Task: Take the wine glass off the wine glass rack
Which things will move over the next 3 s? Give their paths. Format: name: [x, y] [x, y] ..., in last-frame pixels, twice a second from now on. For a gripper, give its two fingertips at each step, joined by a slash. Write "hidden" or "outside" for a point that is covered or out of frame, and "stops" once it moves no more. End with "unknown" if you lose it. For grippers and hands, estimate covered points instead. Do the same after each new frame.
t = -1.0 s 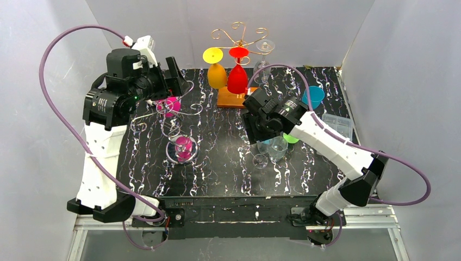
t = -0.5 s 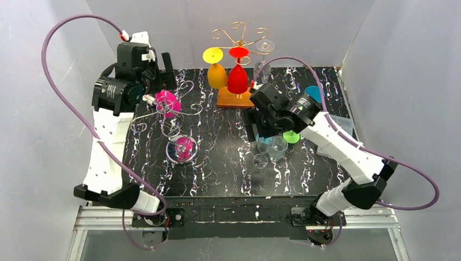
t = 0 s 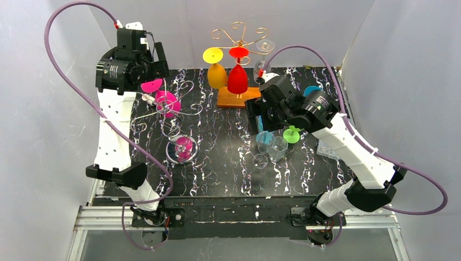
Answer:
robot's left gripper: [137, 74]/[164, 70] [138, 79]/[163, 75] [139, 84]/[163, 79] [142, 83]/[162, 78] [144, 81]/[162, 76] [143, 77]/[161, 73] [147, 74]/[165, 70]

